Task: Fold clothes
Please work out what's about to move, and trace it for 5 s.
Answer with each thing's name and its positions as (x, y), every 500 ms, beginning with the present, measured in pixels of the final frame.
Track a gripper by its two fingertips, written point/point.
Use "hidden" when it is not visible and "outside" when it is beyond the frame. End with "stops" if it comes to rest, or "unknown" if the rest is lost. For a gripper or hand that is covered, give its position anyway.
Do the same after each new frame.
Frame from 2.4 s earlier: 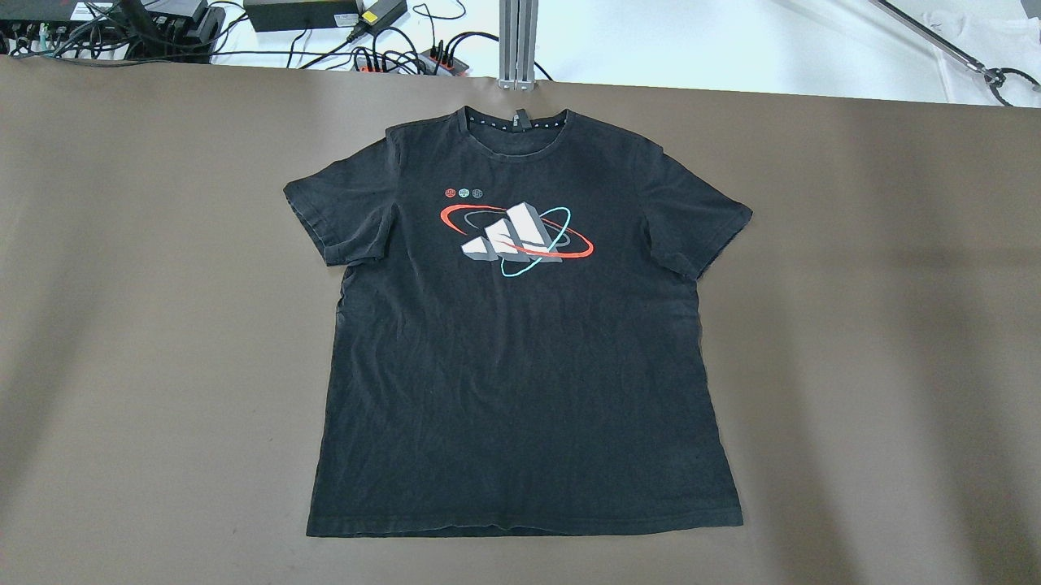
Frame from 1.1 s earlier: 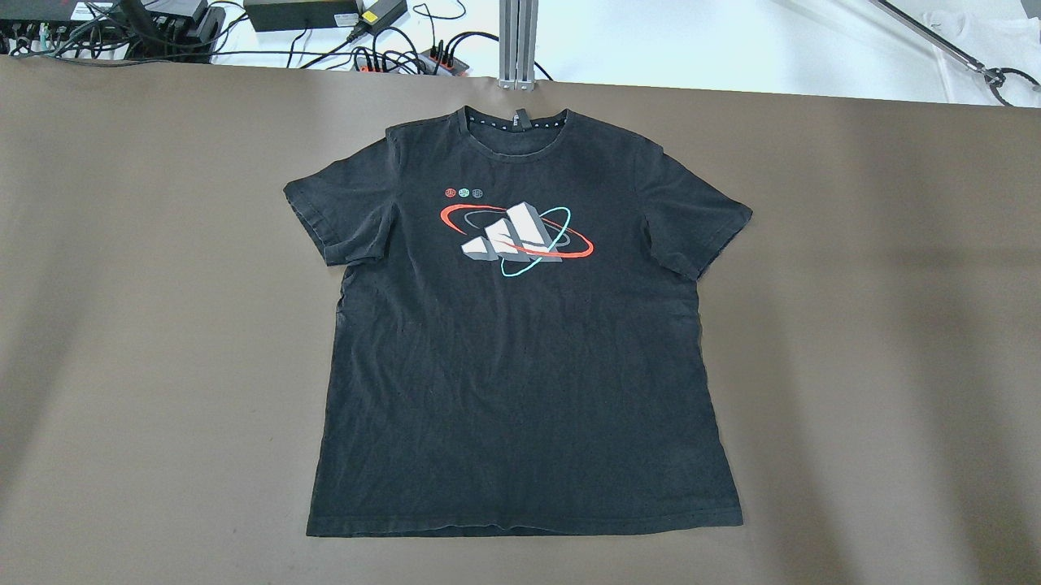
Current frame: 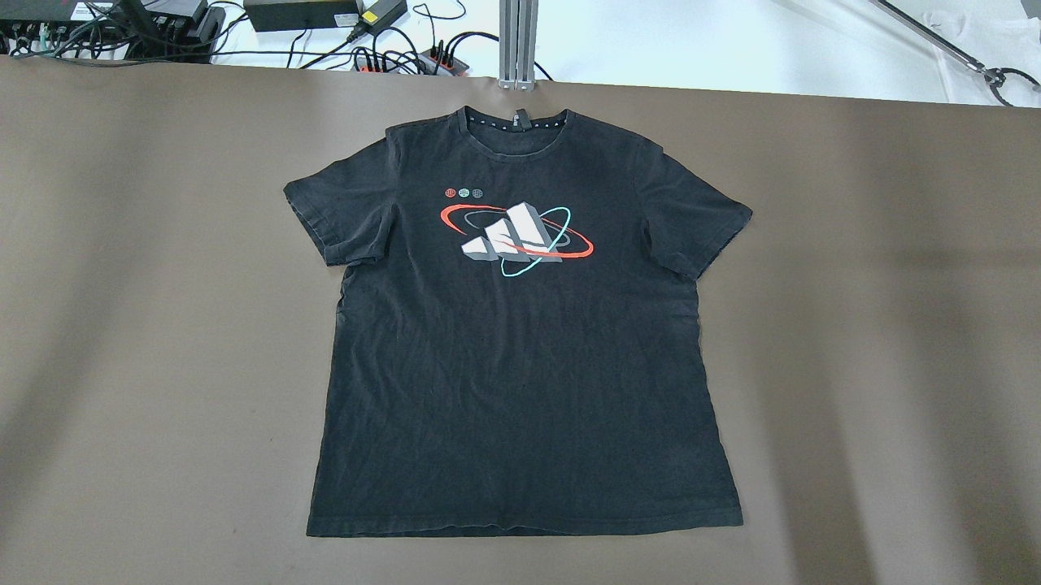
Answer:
robot's left gripper: outside outside/(18, 90) (123, 92)/(177, 122) (228, 139)/(276, 158) (263, 179)/(306, 196) (274, 187)/(304, 198) (284, 173)/(316, 184) (276, 178)/(305, 187) (289, 180)/(292, 181) (304, 169)/(305, 169) (383, 147)/(384, 147)
robot's right gripper: outside outside (849, 197)/(903, 181) (789, 200)/(842, 190) (778, 210)/(829, 200) stops

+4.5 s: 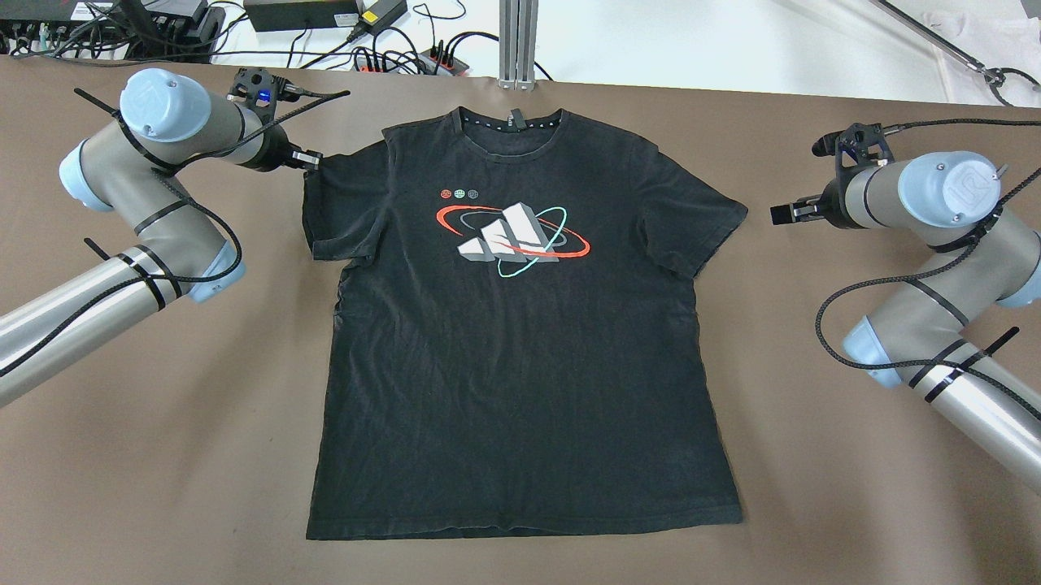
robot's left gripper: (307, 167)/(309, 167) (391, 149)/(392, 149) (438, 183)/(439, 183) (460, 174)/(471, 173) (450, 164)/(502, 160) (449, 166)/(503, 161) (448, 165)/(501, 161) (448, 165)/(501, 160) (448, 165)/(501, 161) (448, 160)/(501, 157) (423, 148)/(476, 148)
robot's right gripper: (777, 212)/(829, 201) (777, 212)/(828, 201) (776, 213)/(828, 202) (767, 208)/(818, 197) (734, 192)/(783, 189) (733, 206)/(775, 204) (728, 209)/(767, 207) (727, 206)/(759, 205) (744, 207)/(744, 207) (718, 181)/(719, 181) (636, 138)/(636, 138)

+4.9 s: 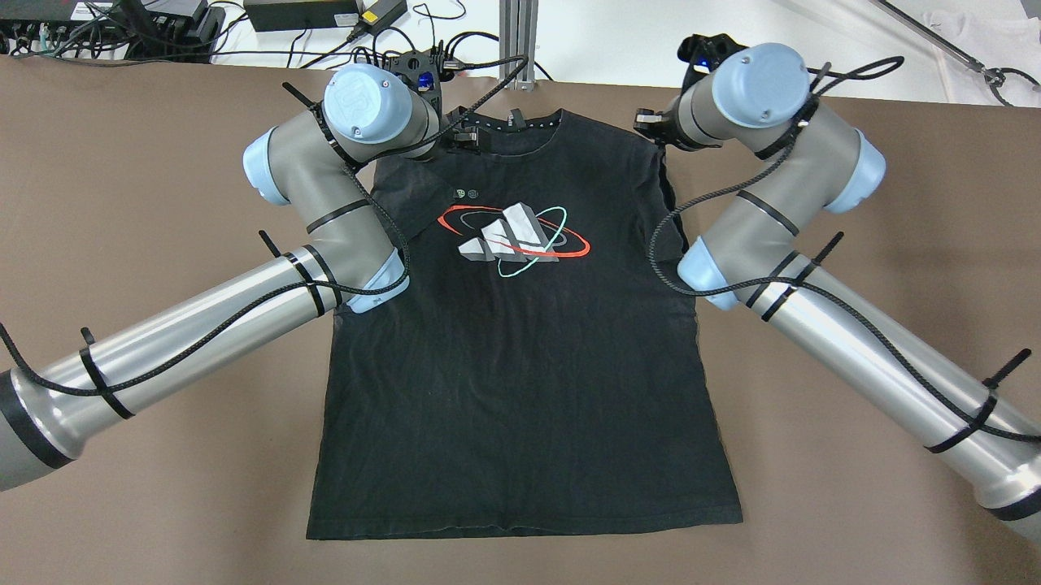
robot's left gripper: (427, 149)/(480, 149) (413, 150)/(466, 151) (426, 156)/(478, 158) (417, 165)/(470, 164) (410, 228)/(463, 218) (405, 241)/(460, 231) (402, 293)/(455, 278) (380, 367)/(433, 349) (364, 417)/(417, 399) (328, 474)/(382, 455) (302, 506)/(358, 488)
robot's right gripper: (656, 138)/(656, 138) (579, 163)/(581, 164) (546, 175)/(589, 182) (577, 212)/(633, 221) (599, 265)/(655, 278) (600, 270)/(656, 284) (608, 307)/(660, 330) (636, 350)/(685, 382) (662, 378)/(708, 412) (677, 400)/(721, 434) (676, 401)/(720, 436)

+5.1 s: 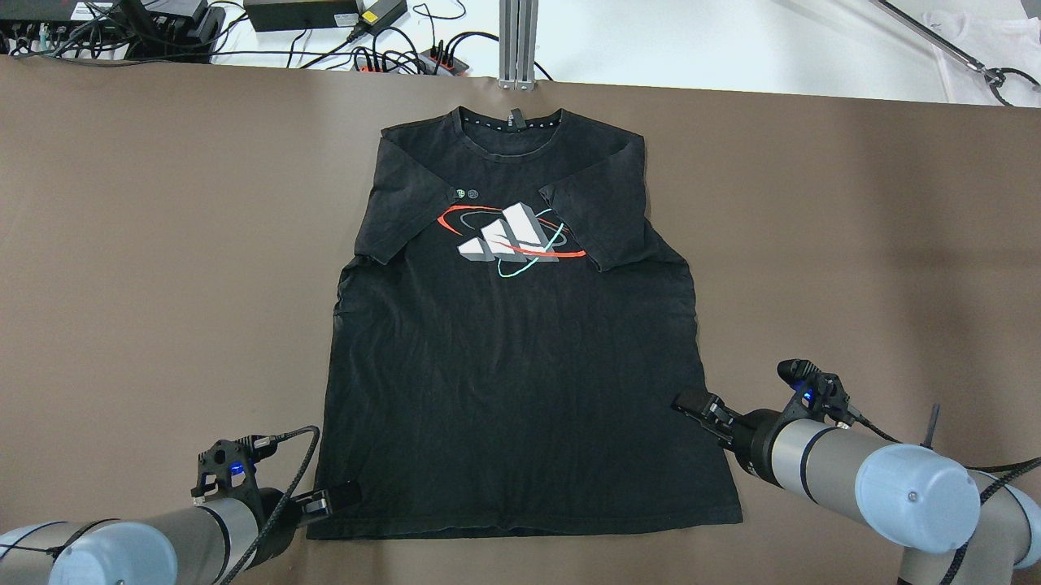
robot's left gripper: (300, 515)/(356, 497) (296, 525)/(346, 510) (308, 524)/(334, 517) (318, 524)/(320, 524) (321, 526)/(322, 525) (324, 528)/(326, 528) (330, 527)/(331, 527) (334, 526)/(336, 526) (337, 526)/(339, 526) (345, 521)/(347, 521) (361, 455)/(363, 455)
robot's right gripper: (676, 401)/(720, 436) (677, 402)/(720, 436) (677, 402)/(720, 437) (680, 410)/(724, 444) (713, 471)/(762, 499) (711, 501)/(756, 525) (709, 507)/(743, 524) (716, 509)/(736, 520) (728, 513)/(730, 514) (709, 490)/(710, 490) (690, 406)/(691, 406)

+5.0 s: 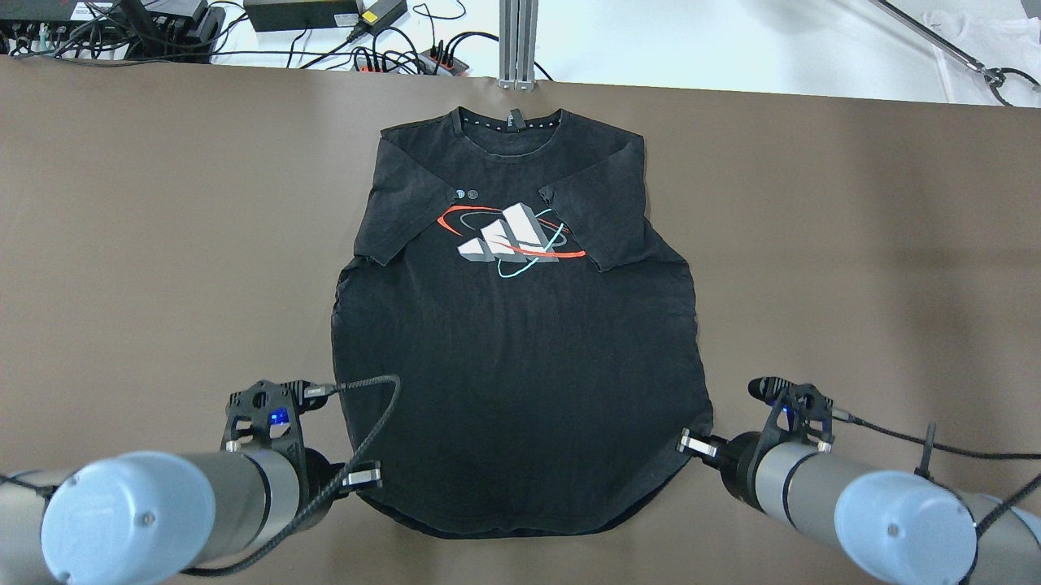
black printed T-shirt: (517, 330) (516, 313) (513, 338) (507, 397) (503, 440) (506, 412) (507, 388) (507, 373) (500, 360) (491, 343) (491, 343)
robot's left gripper: (360, 450)/(362, 449) (313, 366)/(315, 366) (264, 491)/(267, 491) outside (266, 547)/(268, 547) (323, 425)/(325, 425) (327, 299)/(329, 299) (332, 245)/(334, 245) (328, 226)/(329, 226) (328, 227)/(329, 227) (321, 209)/(351, 210)
robot's right gripper: (690, 402)/(691, 402) (708, 421)/(710, 421) outside outside outside (724, 481)/(725, 481) (718, 379)/(719, 379) (712, 337)/(713, 337) (712, 315)/(713, 315) (690, 300)/(692, 300) (645, 279)/(690, 289)

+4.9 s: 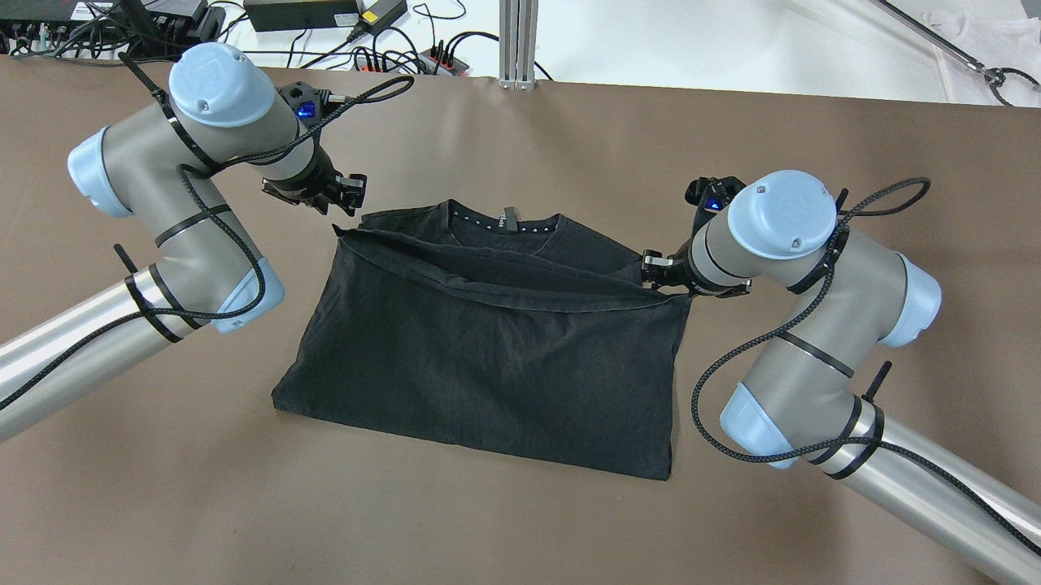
black printed T-shirt: (491, 343) (491, 343) (491, 343) (491, 343) (491, 343) (491, 343) (485, 344) (479, 344) (480, 330) (484, 308) (488, 288)
robot's left gripper: (330, 209)/(348, 210) (253, 252)/(309, 258) (239, 340)/(297, 353) (254, 361)/(308, 376) (269, 366)/(320, 379) (284, 380)/(318, 390) (283, 393)/(311, 401) (285, 401)/(287, 401) (279, 328)/(281, 329) (305, 216)/(307, 216) (363, 163)/(365, 163)
robot's right gripper: (650, 281)/(688, 290) (639, 284)/(697, 294) (635, 294)/(693, 304) (635, 294)/(693, 303) (637, 292)/(695, 301) (637, 291)/(695, 301) (637, 291)/(695, 300) (637, 291)/(695, 300) (638, 292)/(696, 301) (643, 295)/(701, 304) (647, 297)/(705, 307)

